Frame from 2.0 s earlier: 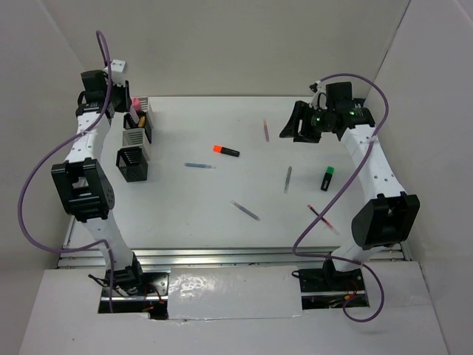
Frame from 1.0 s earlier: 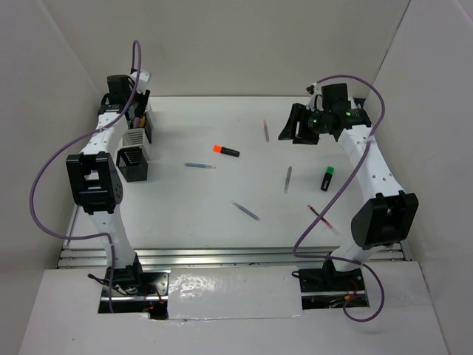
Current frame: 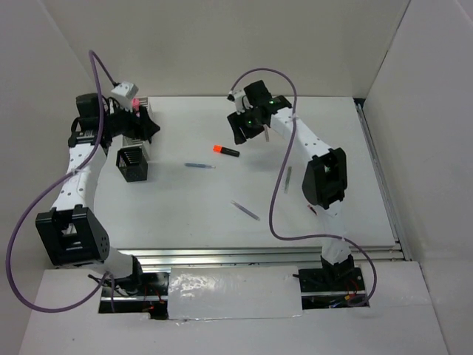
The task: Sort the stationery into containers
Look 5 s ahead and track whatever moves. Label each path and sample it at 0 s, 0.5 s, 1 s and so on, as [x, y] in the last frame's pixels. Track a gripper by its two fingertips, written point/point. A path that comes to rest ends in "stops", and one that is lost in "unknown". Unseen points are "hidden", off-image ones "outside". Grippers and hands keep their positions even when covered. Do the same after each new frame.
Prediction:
black highlighter with orange cap: [226, 151] [226, 151] [226, 151] [227, 152] [214, 155] [193, 160] [191, 164] [184, 165] [161, 148] [150, 143] [139, 138]
robot's left gripper: [145, 121]/[160, 127] [151, 142]/[165, 148] [152, 142]/[166, 148] [151, 141]/[165, 147] [160, 153]/[172, 151] [165, 156]/[175, 151] [170, 159]/[176, 154] [178, 160]/[180, 159] [148, 133]/[151, 132] [119, 118]/[123, 118] [121, 120]/[125, 120]
robot's right gripper: [237, 143]/[247, 137] [231, 154]/[237, 147] [230, 157]/[236, 150] [230, 157]/[233, 153] [222, 153]/[226, 148] [199, 171]/[203, 166] [197, 173]/[201, 168] [192, 176]/[196, 171] [200, 169]/[210, 160] [247, 148]/[259, 145] [272, 141]/[284, 140]

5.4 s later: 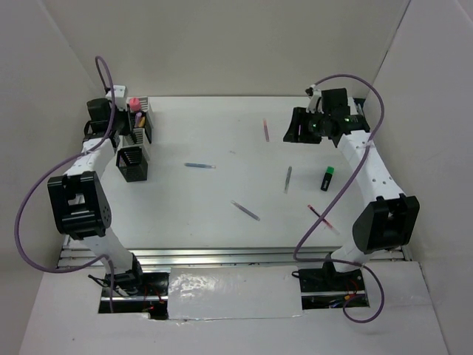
black highlighter with green cap: [327, 178] [327, 178] [327, 178] [327, 178] [326, 178] [325, 178] [290, 171] [234, 165] [224, 169] [208, 167] [190, 163]
robot's left gripper: [127, 122]/[131, 122] [135, 128]/[139, 128] [131, 119]/[141, 120] [137, 105]/[149, 109] [143, 127]/[158, 131] [146, 129]/[162, 132] [164, 136]/[176, 137] [197, 152]/[206, 151] [207, 156]/[214, 155] [213, 157]/[216, 157] [201, 154]/[203, 154]
robot's right gripper: [285, 139]/[296, 140] [296, 139]/[308, 142] [307, 139]/[318, 142] [326, 161]/[335, 165] [323, 172]/[333, 177] [323, 182]/[329, 184] [292, 174]/[297, 175] [231, 171]/[237, 168] [224, 175]/[229, 171] [217, 176]/[222, 172] [214, 173]/[224, 166]

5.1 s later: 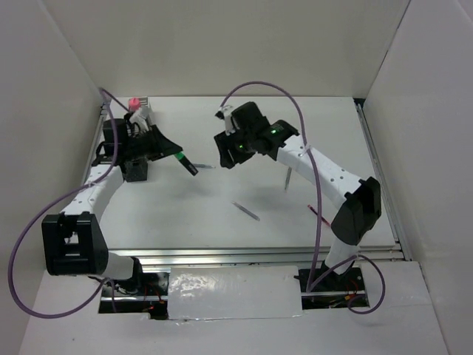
black highlighter with green cap: [186, 163] [155, 147] [134, 135] [133, 135] [135, 139] stops
blue pen: [200, 166] [200, 166] [200, 166] [200, 166] [200, 166] [200, 166] [200, 166] [200, 166] [200, 166] [186, 161] [128, 132]
robot's left gripper: [180, 149]/[182, 148] [121, 119]/[125, 119] [119, 119]/[123, 118] [121, 120]/[126, 119] [126, 121]/[135, 121] [205, 131]/[209, 142] [213, 151]/[214, 160] [209, 161]/[209, 169] [208, 166]/[208, 170] [211, 171]/[211, 173] [126, 109]/[128, 110]
robot's right gripper: [222, 164]/[234, 157] [250, 159]/[262, 155] [253, 160]/[264, 157] [253, 165]/[263, 162] [253, 165]/[264, 161] [274, 159]/[285, 158] [286, 156]/[297, 156] [285, 159]/[296, 158] [285, 160]/[295, 159] [286, 160]/[296, 160] [278, 164]/[287, 163]

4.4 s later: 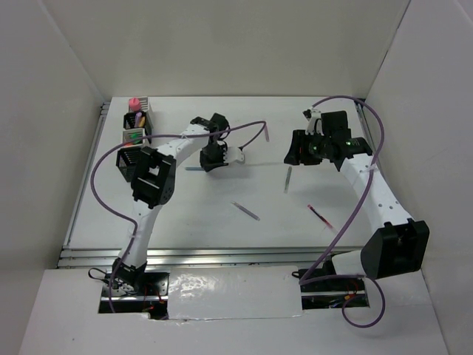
blue pen: [200, 169] [142, 139] [121, 145] [126, 149] [131, 153] [138, 155] stops
purple pen: [245, 211] [245, 211] [245, 211] [245, 211] [245, 211] [245, 211] [245, 211] [245, 211] [245, 211] [236, 205] [214, 192]
robot's left gripper: [209, 169]/[209, 171] [160, 111]/[162, 113] [120, 135]/[123, 135] [121, 134]/[124, 134] [124, 140]/[129, 140] [117, 137]/[125, 136] [113, 133]/[127, 136] [117, 140]/[131, 143] [118, 140]/[131, 143] [127, 144]/[137, 145] [165, 175]/[168, 180]
robot's right gripper: [286, 160]/[296, 160] [283, 161]/[293, 161] [263, 170]/[271, 168] [255, 180]/[264, 176] [248, 188]/[256, 183] [238, 195]/[245, 190] [233, 209]/[238, 204] [236, 210]/[240, 205] [250, 217]/[255, 212] [256, 219]/[256, 219] [228, 192]/[228, 192]

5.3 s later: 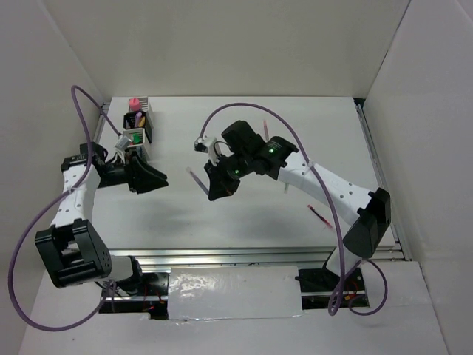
purple pen: [200, 183] [193, 187] [185, 196] [180, 203] [177, 203] [175, 202] [172, 190] [148, 144] [131, 125] [128, 139] [131, 150]
robot's left gripper: [167, 177]/[168, 182] [167, 183]/[169, 194] [167, 184]/[169, 196] [168, 186]/[170, 198] [169, 189]/[170, 197] [170, 192]/[170, 194] [168, 185]/[168, 187] [144, 135]/[146, 137] [121, 116]/[124, 116] [124, 128]/[127, 128] [122, 136]/[126, 136]
robot's right gripper: [210, 196]/[210, 196] [206, 198]/[206, 198] [195, 212]/[195, 212] [194, 212]/[194, 212] [190, 213]/[190, 213] [188, 213]/[188, 213] [195, 192]/[200, 182] [239, 160]/[247, 152] [249, 161]/[260, 152] [256, 157]/[268, 151] [270, 144]/[282, 142]

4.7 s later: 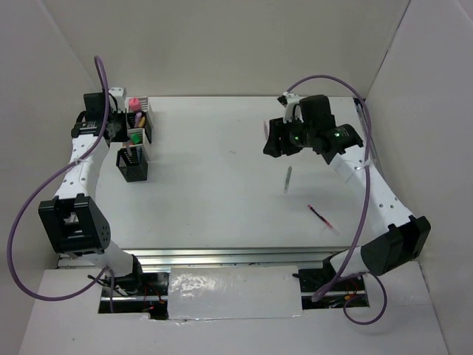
purple pen: [128, 147] [133, 153] [137, 156] [137, 156] [137, 156] [137, 156] [137, 156] [137, 156] hidden hidden hidden
pink-orange pen: [266, 130] [266, 130] [266, 130] [266, 130] [266, 130] [266, 130] [263, 131] [242, 141] [240, 163] [222, 170] [205, 181]
robot's left gripper: [124, 134]/[127, 134] [120, 143]/[131, 142] [113, 135]/[125, 133] [109, 121]/[125, 118] [111, 123]/[127, 121] [111, 123]/[127, 120] [110, 122]/[126, 119] [113, 125]/[129, 122] [153, 156]/[163, 153] [179, 161]/[187, 157] [189, 164]/[195, 160]
robot's right gripper: [264, 150]/[276, 147] [270, 137]/[285, 136] [262, 118]/[276, 120] [260, 128]/[270, 129] [263, 137]/[270, 137] [265, 137]/[268, 137] [264, 138]/[265, 138] [248, 147]/[249, 147] [246, 175]/[247, 174] [230, 179]/[231, 178] [215, 189]/[216, 188]

